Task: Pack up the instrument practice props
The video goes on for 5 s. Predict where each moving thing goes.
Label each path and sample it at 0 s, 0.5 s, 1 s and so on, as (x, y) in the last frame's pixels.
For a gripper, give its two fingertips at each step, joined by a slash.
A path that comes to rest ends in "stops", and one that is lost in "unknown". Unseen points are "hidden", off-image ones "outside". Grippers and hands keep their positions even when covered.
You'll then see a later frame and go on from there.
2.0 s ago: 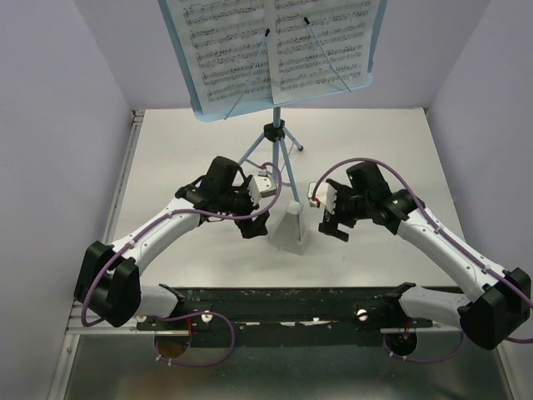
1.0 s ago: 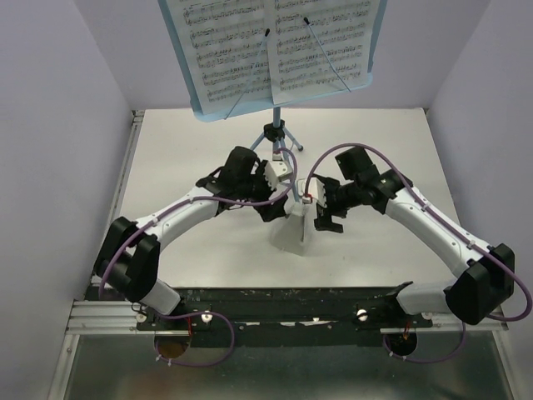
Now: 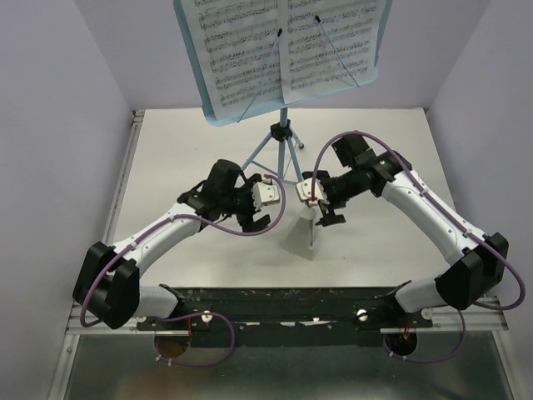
white metronome: (302, 233) (301, 233) (296, 228) (306, 233) (314, 236) (316, 239) (321, 241) (325, 243) (330, 246) (318, 227) (302, 224)
robot's left gripper: (264, 200)/(269, 227) (262, 204)/(267, 231) (257, 205)/(263, 232) (259, 205)/(266, 231) (261, 204)/(268, 231) (260, 203)/(267, 229) (262, 204)/(269, 230) (273, 203)/(276, 230) (280, 204)/(280, 231) (273, 201)/(274, 229) (268, 211)/(271, 237)
robot's right gripper: (315, 223)/(304, 195) (311, 222)/(294, 203) (303, 214)/(292, 202) (315, 220)/(311, 207) (319, 229)/(313, 204) (322, 239)/(316, 218) (322, 238)/(318, 222) (324, 228)/(323, 213) (334, 238)/(334, 222) (312, 216)/(313, 201) (289, 200)/(290, 186)

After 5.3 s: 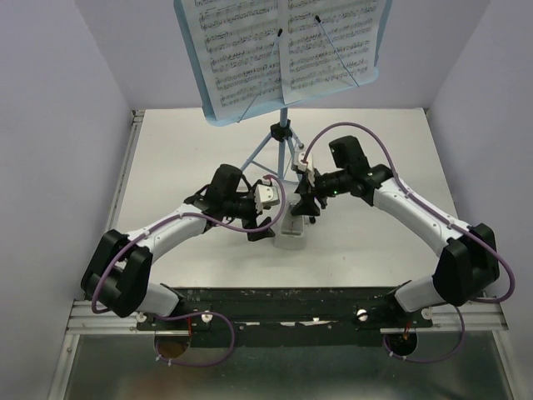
white metronome: (292, 223) (298, 227) (308, 235) (312, 238) (312, 238) (312, 238) (316, 242) (324, 247) (344, 244) (388, 222) (410, 205)
robot's left gripper: (271, 209)/(275, 234) (274, 212)/(277, 237) (283, 227)/(283, 252) (297, 232)/(298, 256) (298, 234)/(298, 256) (298, 239)/(298, 253) (293, 233)/(296, 256) (279, 215)/(284, 238) (267, 211)/(274, 235) stops
robot's right gripper: (292, 212)/(293, 197) (304, 221)/(305, 205) (313, 230)/(315, 214) (314, 230)/(317, 214) (313, 228)/(316, 212) (314, 227)/(317, 212) (315, 230)/(317, 214) (327, 243)/(326, 227) (351, 238)/(349, 221) (401, 215)/(402, 199) (426, 201)/(424, 181)

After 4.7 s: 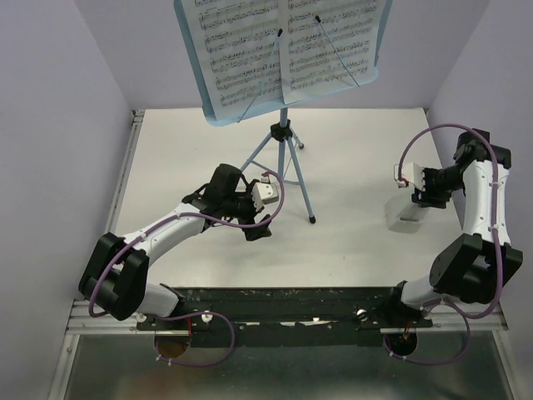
white metronome: (406, 211) (413, 201) stops
robot's left gripper: (265, 210)/(272, 234) (262, 211)/(269, 234) (254, 192)/(267, 214) (243, 209)/(255, 231) (236, 203)/(247, 228) (230, 193)/(243, 219) (228, 185)/(241, 212) (215, 161)/(234, 194) (231, 130)/(247, 166) (259, 111)/(268, 148) (281, 102)/(293, 139)
robot's right gripper: (420, 205)/(419, 189) (429, 182)/(433, 154) (368, 169)/(381, 146) (314, 188)/(318, 164) (290, 173)/(293, 167) (289, 177)/(292, 175) (289, 178)/(292, 177) (285, 184)/(291, 183) (306, 203)/(326, 182) (338, 178)/(356, 147) (331, 113)/(352, 84)

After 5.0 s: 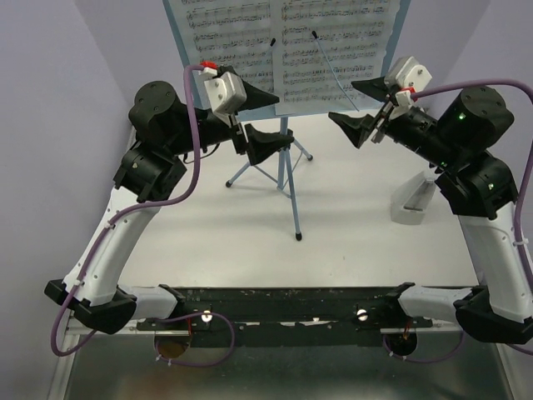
sheet music page: (232, 54) (232, 54) (231, 54) (232, 54) (231, 54) (231, 54) (231, 54) (231, 54) (234, 53) (240, 50) (246, 48)
robot's left gripper: (279, 99)/(293, 135) (266, 95)/(291, 121) (270, 94)/(295, 118) (272, 94)/(297, 120) (277, 88)/(299, 122) (296, 91)/(310, 129) (306, 93)/(319, 129) (309, 91)/(321, 127) (315, 80)/(331, 112) (337, 71)/(353, 104) (337, 69)/(353, 103)
robot's right gripper: (330, 111)/(352, 82) (318, 92)/(335, 70) (327, 79)/(327, 79) (331, 79)/(331, 79) (338, 95)/(360, 69) (377, 39)/(422, 5) (366, 5)/outside (356, 19)/outside (372, 2)/(372, 2) outside outside

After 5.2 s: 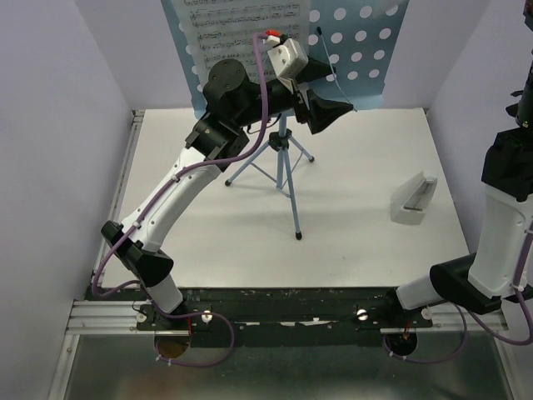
sheet music page: hidden (440, 34) (438, 79) (394, 125) (365, 160) (360, 174) (360, 180) (359, 181) (356, 181) stops
robot's left gripper: (335, 69)/(352, 102) (308, 67)/(328, 104) (287, 75)/(307, 117) (279, 74)/(299, 116) (277, 76)/(297, 118) (273, 75)/(294, 116) (272, 78)/(292, 118) (273, 80)/(292, 119) (272, 80)/(292, 120) (247, 110)/(266, 149) (232, 101)/(255, 141)
robot's right gripper: outside outside (460, 67)/(460, 67) (401, 109)/(401, 109) (375, 130)/(375, 130) (374, 148)/(374, 148) (374, 154)/(374, 154) (371, 151)/(376, 151) (372, 146)/(386, 146) (379, 127)/(394, 129) (430, 72)/(450, 77)

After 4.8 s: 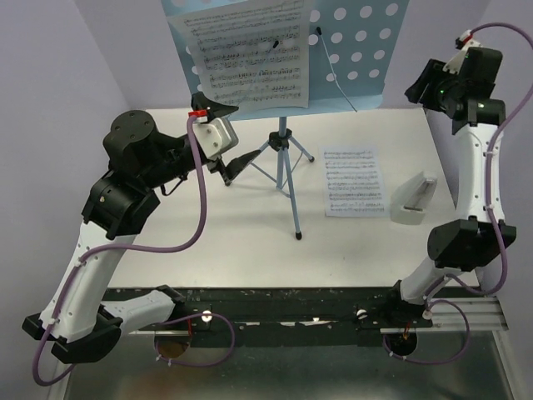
sheet music page: (247, 56) (247, 56) (247, 56) (247, 56) (248, 55) (249, 53) (251, 51) (252, 49) (252, 48) (259, 35) (262, 14)
robot's left gripper: (238, 109)/(259, 149) (223, 92)/(249, 131) (243, 100)/(265, 136) (241, 89)/(266, 125) (238, 86)/(264, 122) (240, 75)/(266, 110) (249, 71)/(270, 98) (258, 75)/(272, 94) (262, 74)/(267, 80) (262, 71)/(265, 75) (261, 73)/(264, 76)
robot's right gripper: (407, 92)/(424, 97) outside (341, 12)/outside (299, 27)/outside (289, 22)/(298, 1) (288, 13)/(289, 11) (285, 14)/(285, 14) (284, 14)/(284, 14) (284, 13)/(284, 13) outside outside

